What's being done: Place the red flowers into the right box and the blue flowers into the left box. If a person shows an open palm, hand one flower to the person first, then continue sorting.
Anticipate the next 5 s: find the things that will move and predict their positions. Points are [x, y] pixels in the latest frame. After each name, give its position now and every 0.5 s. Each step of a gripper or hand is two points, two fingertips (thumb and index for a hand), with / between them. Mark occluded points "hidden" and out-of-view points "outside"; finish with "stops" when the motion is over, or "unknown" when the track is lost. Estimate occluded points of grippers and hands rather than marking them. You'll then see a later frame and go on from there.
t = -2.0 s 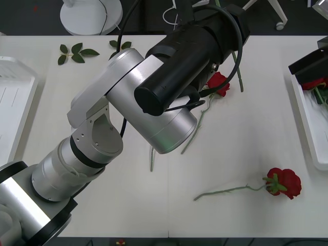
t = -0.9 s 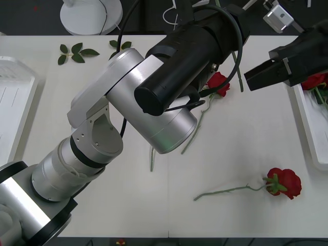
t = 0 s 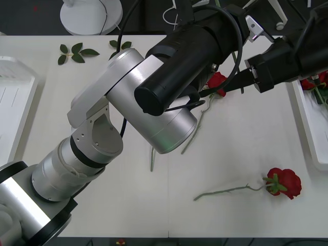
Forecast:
red rose with leaves: [225, 34] [225, 34] [225, 35] [215, 40] [239, 42] [286, 43] [314, 43] hidden hidden hidden hidden
human hand on the left: outside outside outside outside outside outside outside outside [207, 5]/[203, 35] [187, 10]/[193, 43] [167, 15]/[182, 52]
robot's left gripper: [230, 16]/[228, 17] [241, 11]/[217, 21] [252, 6]/[209, 24] [223, 23]/[187, 43] [138, 65]/[110, 60] [122, 91]/[104, 81] [132, 120]/[117, 105] [165, 127]/[143, 117] [177, 126]/[153, 120] stops
robot's right gripper: [222, 86]/[222, 86] [222, 87]/[222, 87] [222, 88]/[222, 88] [226, 94]/[226, 93] [268, 100]/[268, 100] outside outside outside outside outside outside

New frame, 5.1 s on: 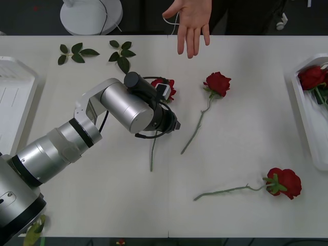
red rose with leaves: hidden [309, 10] [281, 7] [244, 4] [225, 3] [217, 4] hidden hidden [186, 6] [170, 6] [160, 4]
human hand on the left: [163, 16]/[180, 53] [170, 14]/[178, 47] [217, 31]/[209, 44] outside outside outside outside [167, 3]/[173, 4] outside [177, 2]/[181, 6] [176, 4]/[181, 7]
robot's left gripper: [178, 125]/[154, 119] [178, 125]/[154, 119] [178, 125]/[154, 119] [178, 125]/[154, 119] [178, 125]/[154, 119] [178, 125]/[154, 119] [178, 125]/[154, 119] [178, 125]/[154, 119] [178, 125]/[154, 119] [178, 126]/[154, 119] [173, 143]/[150, 137]
robot's right gripper: outside [296, 34]/[297, 33] [256, 15]/[257, 14] [220, 8]/[221, 7] [212, 5]/[213, 5] [208, 7]/[217, 3] [198, 16]/[220, 4] [240, 39]/[255, 22] [252, 74]/[266, 68] [240, 76]/[262, 93] [245, 113]/[263, 147]

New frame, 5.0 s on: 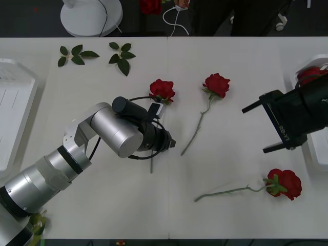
red rose with leaves: [160, 4] [166, 7] [167, 7] [168, 6] [170, 5] [177, 3] [224, 6] [282, 9] [292, 11] [296, 12] [296, 12]
red rose: [160, 124] [158, 124] [159, 124] [162, 84] [171, 53] [204, 54] [208, 53] stops
large red rose: [250, 185] [250, 185] [250, 185] [250, 185] [250, 185] [250, 185] [251, 192] [251, 161] [270, 144] [284, 101] hidden
human hand on the left: [176, 4]/[181, 7] [178, 5]/[184, 9] [178, 5]/[183, 9] [182, 4]/[187, 8] [186, 4]/[191, 7] outside outside [149, 1]/[156, 13] [149, 2]/[157, 12] [146, 7]/[155, 15] [144, 8]/[154, 14]
robot's left gripper: [173, 143]/[150, 137] [155, 141]/[153, 140] [154, 141]/[153, 140] [132, 103]/[131, 103] [168, 73]/[166, 72] [208, 79]/[207, 79] [213, 78]/[211, 78] stops
robot's right gripper: [245, 113]/[263, 147] [251, 151]/[267, 188] [250, 161]/[262, 196] [242, 173]/[252, 205] [237, 173]/[248, 202] [240, 180]/[247, 199] [243, 189]/[243, 190] [242, 158]/[243, 159] [260, 134]/[261, 135] [273, 107]/[274, 108] [277, 30]/[278, 30]

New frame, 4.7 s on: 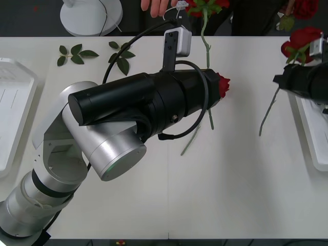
red rose with leaves: [296, 12] [296, 11] [295, 11] [292, 10] [281, 9] [268, 7] [264, 8] [260, 9] [259, 12] [261, 16] [262, 16]
large red rose: [289, 78] hidden hidden hidden hidden hidden hidden hidden hidden [275, 5] [276, 5]
human hand on the left: [144, 10]/[154, 16] [144, 6]/[155, 12] [144, 3]/[156, 8] outside outside outside outside outside outside outside outside
human hand on the right: [288, 14]/[281, 11] [287, 13]/[281, 11] [286, 13]/[280, 10] [283, 12]/[278, 10] [277, 9]/[274, 8] outside outside outside [271, 7]/[275, 9] [271, 14]/[276, 16] [272, 14]/[276, 16]
robot's right gripper: [275, 81]/[276, 81] outside outside outside outside outside outside outside outside [262, 69]/[276, 61] [272, 96]/[298, 96]

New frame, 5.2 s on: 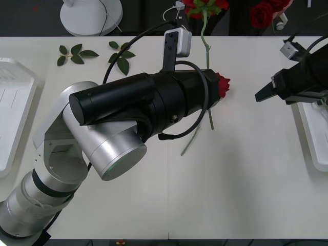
red rose: [208, 54] [208, 54] [208, 54] [208, 54] [208, 54] [208, 54] [208, 56] [211, 56] [255, 58] [304, 52] [326, 26]
human hand on the left: outside outside outside outside outside outside outside [181, 2]/[186, 9] [167, 1]/[170, 17] [153, 0]/[155, 26] [158, 0]/[162, 28]
robot's left gripper: [212, 78]/[211, 78] [212, 78]/[211, 78] [212, 78]/[211, 78] [212, 78]/[211, 78] [212, 78]/[211, 78] [212, 78]/[211, 78] [218, 78]/[206, 78] [229, 79]/[193, 79] [226, 77]/[190, 76] [198, 92]/[165, 90] [179, 122]/[151, 110]
robot's right gripper: [258, 98]/[284, 101] [254, 114]/[265, 110] [240, 129]/[249, 120] [219, 129]/[229, 117] [209, 128]/[215, 121] [207, 125]/[207, 124] [206, 124]/[207, 124] [207, 121]/[208, 121] [236, 128]/[237, 128] outside outside

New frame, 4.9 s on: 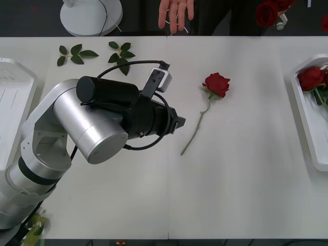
red rose: [326, 25] [325, 33] hidden hidden hidden hidden hidden [172, 4] [190, 7] [208, 10] hidden
large red rose: [281, 5] [283, 5] [282, 5] [273, 6] [268, 7] [269, 6] hidden hidden hidden hidden hidden
human hand on the left: [158, 0]/[161, 28] [161, 0]/[164, 28] [198, 4]/[195, 18] outside outside outside outside outside outside outside outside
human hand on the right: [276, 13]/[279, 14] [277, 13]/[280, 14] [278, 13]/[281, 15] [271, 13]/[278, 15] [268, 11]/[275, 12] [269, 9]/[276, 10] outside outside outside outside outside
robot's right gripper: outside [317, 49]/[318, 49] outside outside outside outside outside [220, 18]/[239, 16] [218, 42]/[245, 56] [223, 71]/[247, 93] [206, 89]/[229, 106]

